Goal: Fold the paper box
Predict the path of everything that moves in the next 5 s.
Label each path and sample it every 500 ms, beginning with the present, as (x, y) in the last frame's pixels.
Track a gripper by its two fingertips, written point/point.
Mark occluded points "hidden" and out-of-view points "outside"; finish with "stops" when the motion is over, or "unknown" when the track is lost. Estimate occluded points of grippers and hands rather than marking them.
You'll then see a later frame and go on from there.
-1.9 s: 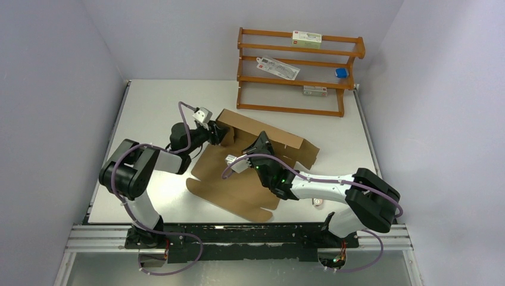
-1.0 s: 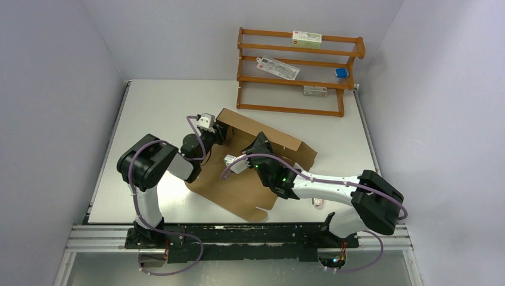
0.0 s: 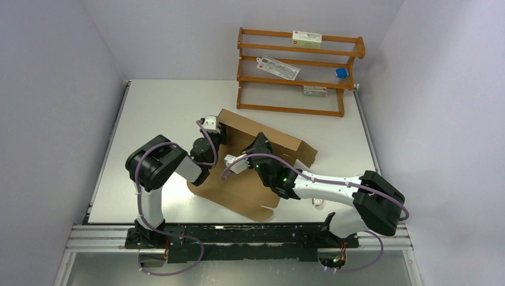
robot's left gripper: (222, 121)/(225, 121) (217, 123)/(221, 123) (213, 124)/(217, 124) (204, 129)/(216, 128) (198, 130)/(217, 131) (199, 139)/(217, 140) (202, 137)/(219, 138) (201, 137)/(219, 139) (203, 137)/(219, 140) (206, 131)/(220, 133) (207, 130)/(220, 132)

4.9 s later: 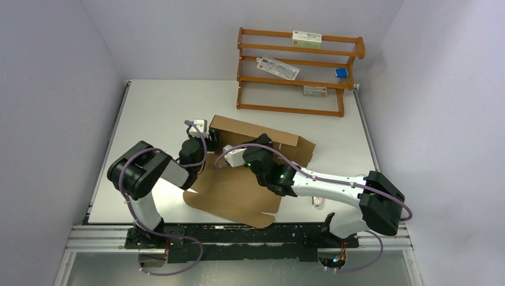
robot's left gripper: (207, 130)/(220, 131) (213, 132)/(217, 132) (215, 134)/(216, 134) (206, 132)/(221, 133) (198, 133)/(219, 135) (184, 123)/(205, 121) (197, 123)/(214, 121) (202, 124)/(218, 122) (205, 124)/(219, 123) (205, 127)/(219, 126) (203, 130)/(217, 129)
robot's right gripper: (263, 139)/(263, 134) (261, 138)/(262, 135) (260, 139)/(260, 137) (260, 139)/(263, 132) (272, 126)/(288, 116) (282, 116)/(299, 113) (278, 123)/(292, 122) (279, 123)/(294, 124) (274, 124)/(287, 126) (270, 124)/(279, 126) (269, 126)/(274, 128)

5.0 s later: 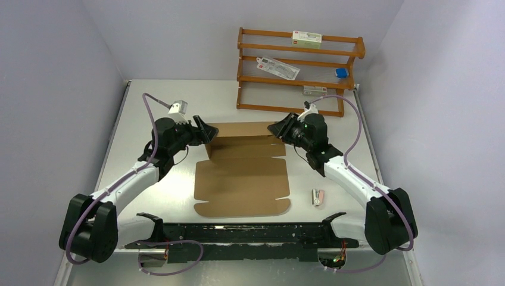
robot's left gripper: (203, 130)/(217, 129) (198, 131)/(213, 130) (197, 129)/(213, 127) (197, 128)/(213, 126) (197, 128)/(214, 126) (198, 128)/(214, 127) (198, 129)/(214, 128) (198, 130)/(214, 129) (193, 128)/(210, 126) (184, 125)/(203, 123) (183, 130)/(204, 128)
robot's right gripper: (269, 126)/(274, 128) (275, 123)/(283, 126) (289, 134)/(299, 138) (283, 145)/(293, 150) (277, 146)/(286, 151) (275, 144)/(281, 147) (264, 145)/(270, 147) (260, 147)/(266, 148) (267, 144)/(278, 144) (285, 131)/(301, 130) (285, 118)/(303, 111)

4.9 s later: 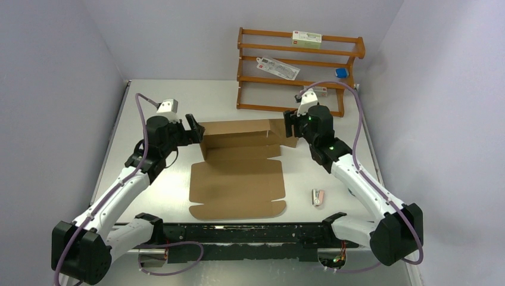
brown cardboard box: (241, 168) (241, 168) (241, 167) (241, 167) (236, 168) (231, 168) (228, 168) (227, 166) (224, 156) stops
robot's left gripper: (183, 129)/(203, 127) (185, 129)/(206, 128) (190, 126)/(209, 126) (190, 126)/(210, 126) (195, 127)/(213, 127) (194, 126)/(212, 126) (196, 124)/(213, 125) (193, 126)/(210, 126) (204, 132)/(222, 137) (242, 164)/(257, 179) (253, 158)/(270, 172)
robot's right gripper: (286, 121)/(304, 116) (278, 120)/(291, 109) (275, 124)/(285, 112) (279, 127)/(285, 120) (279, 129)/(282, 127) (272, 138)/(276, 133) (273, 142)/(276, 139) (272, 141)/(274, 140) stops

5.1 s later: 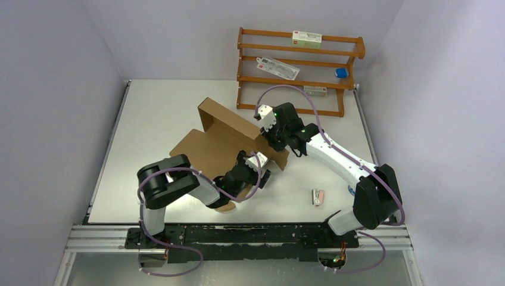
brown cardboard box: (223, 155) (222, 154) (219, 151) (218, 150) (216, 146) (214, 142) (215, 141) (219, 153) (220, 163) (220, 165) (216, 166)
robot's left gripper: (253, 157)/(270, 170) (253, 156)/(267, 166) (250, 151)/(260, 155) (248, 148)/(257, 150) (249, 151)/(253, 152) (245, 149)/(249, 149) (248, 151)/(251, 152) (250, 153)/(253, 153) (255, 156)/(258, 157) (254, 158)/(259, 159) (248, 155)/(258, 157)
robot's right gripper: (269, 144)/(271, 143) (269, 144)/(271, 143) (269, 145)/(270, 143) (268, 144)/(269, 144) (264, 144)/(265, 144) (263, 142)/(264, 142) (264, 140)/(265, 140) (259, 137)/(262, 137) (255, 133)/(260, 134) (251, 132)/(265, 132) (255, 134)/(269, 133)

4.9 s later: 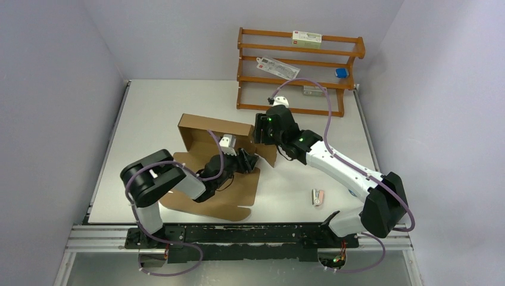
brown cardboard box: (216, 166) (216, 166) (218, 167) (221, 169) (221, 171) (220, 171) (219, 172) (217, 172) (212, 173) (206, 173) (201, 175)
robot's left gripper: (249, 154)/(259, 156) (232, 160)/(240, 161) (234, 165)/(238, 165) (243, 169)/(247, 170) (246, 169)/(249, 170) (246, 169)/(249, 170) (246, 169)/(250, 169) (246, 169)/(249, 170) (242, 171)/(248, 172) (234, 168)/(244, 171) (216, 150)/(231, 152)
robot's right gripper: (254, 133)/(268, 132) (259, 137)/(269, 136) (257, 138)/(264, 138) (251, 138)/(259, 139) (255, 142)/(264, 141) (253, 149)/(260, 148) (246, 151)/(253, 149) (243, 151)/(250, 147) (243, 157)/(248, 154) stops

